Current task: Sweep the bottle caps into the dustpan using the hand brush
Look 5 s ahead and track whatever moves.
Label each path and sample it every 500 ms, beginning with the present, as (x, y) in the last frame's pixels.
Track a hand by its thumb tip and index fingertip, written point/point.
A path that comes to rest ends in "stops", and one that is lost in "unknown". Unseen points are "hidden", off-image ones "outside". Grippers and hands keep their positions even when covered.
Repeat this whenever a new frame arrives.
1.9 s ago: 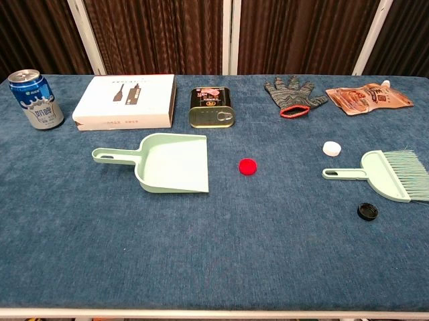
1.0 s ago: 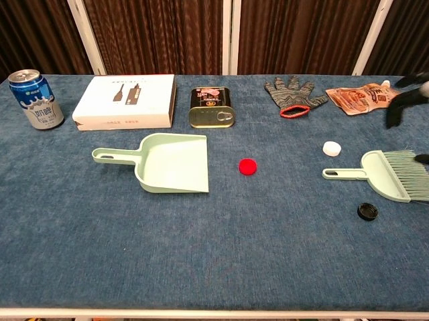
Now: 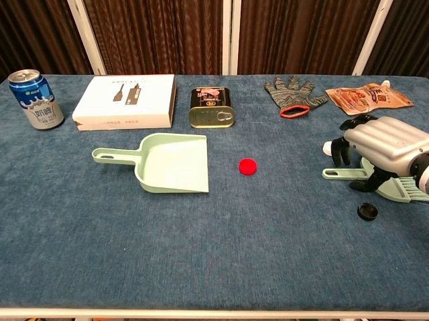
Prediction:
light green hand brush: (389, 176) (389, 177) (391, 171) (420, 85) (427, 83) (428, 92) (428, 99) (418, 117) (370, 133) (311, 140) (254, 154)
white bottle cap: (332, 148) (332, 148) (332, 148) (332, 148) (332, 148) (332, 148) (332, 148) (332, 148) (328, 149) (307, 154) (257, 172)
left robot hand: outside outside outside (0, 130)/(13, 100) (63, 160)/(75, 133) (101, 169)/(107, 148) (107, 165)/(110, 148) (106, 162)/(108, 146) (103, 157)/(106, 141) (104, 155)/(106, 138) (106, 157)/(109, 141)
right robot hand: (351, 185)/(337, 165) (349, 183)/(339, 169) (350, 173)/(340, 158) (381, 79)/(373, 62) (390, 77)/(381, 60) (393, 86)/(385, 69) (393, 93)/(385, 77) (382, 106)/(375, 90) (339, 116)/(333, 101) (284, 123)/(277, 109) (231, 133)/(223, 118)

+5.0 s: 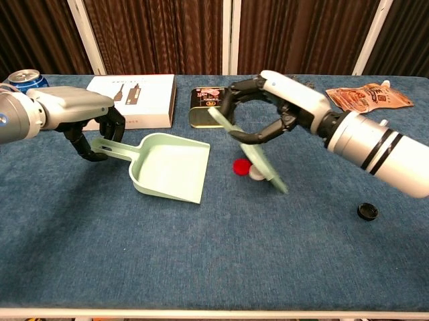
light green dustpan: (164, 166) (165, 169) (164, 168) (163, 168) (163, 167) (167, 168) (171, 170) (175, 173) (174, 175) (173, 176) (178, 178)
light green hand brush: (254, 154) (271, 147) (354, 178) (373, 198) (329, 186) (277, 169) (235, 158) (209, 153) (213, 154) (255, 173) (244, 177)
red bottle cap: (242, 167) (235, 167) (234, 167) (234, 167) (234, 167) (234, 167) (234, 167) hidden hidden (203, 172) (206, 173)
white bottle cap: (257, 172) (248, 176) (247, 177) (247, 177) (247, 177) (247, 177) (238, 179) (221, 183) (214, 185) stops
black bottle cap: (367, 211) (367, 211) (367, 211) (367, 211) hidden hidden (263, 207) (261, 208) (261, 208) (261, 208) (254, 208)
left robot hand: (106, 157)/(109, 141) (107, 159)/(110, 143) (107, 157)/(109, 141) (106, 158)/(109, 141) (106, 156)/(109, 139) (110, 156)/(113, 140) (114, 158)/(117, 142) (117, 161)/(120, 144) (116, 163)/(120, 146) (115, 163)/(118, 146) (120, 165)/(123, 148)
right robot hand: (231, 133)/(223, 118) (252, 122)/(246, 104) (334, 152)/(328, 133) (351, 173)/(345, 156) (302, 165)/(297, 148) (249, 147)/(245, 131) (206, 134)/(203, 119) (179, 126)/(177, 111) (184, 124)/(182, 108) (230, 146)/(226, 129) (216, 153)/(213, 136)

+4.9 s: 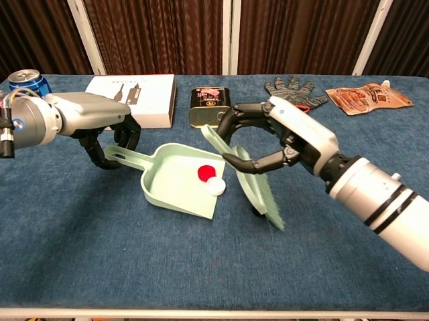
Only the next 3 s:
light green hand brush: (251, 179) (214, 168) (209, 150) (224, 132) (317, 122) (353, 149) (354, 161)
white bottle cap: (216, 187) hidden hidden (203, 185) stops
black bottle cap: (260, 208) (229, 209) (217, 203) (207, 200) stops
left robot hand: (119, 165)/(122, 148) (124, 168)/(127, 151) (126, 166)/(128, 149) (125, 161)/(128, 143) (107, 138)/(114, 119) outside outside
right robot hand: (225, 156)/(221, 139) (183, 142)/(181, 126) (180, 121)/(178, 105) (196, 103)/(194, 86) (285, 109)/(279, 93) (332, 141)/(315, 122) outside

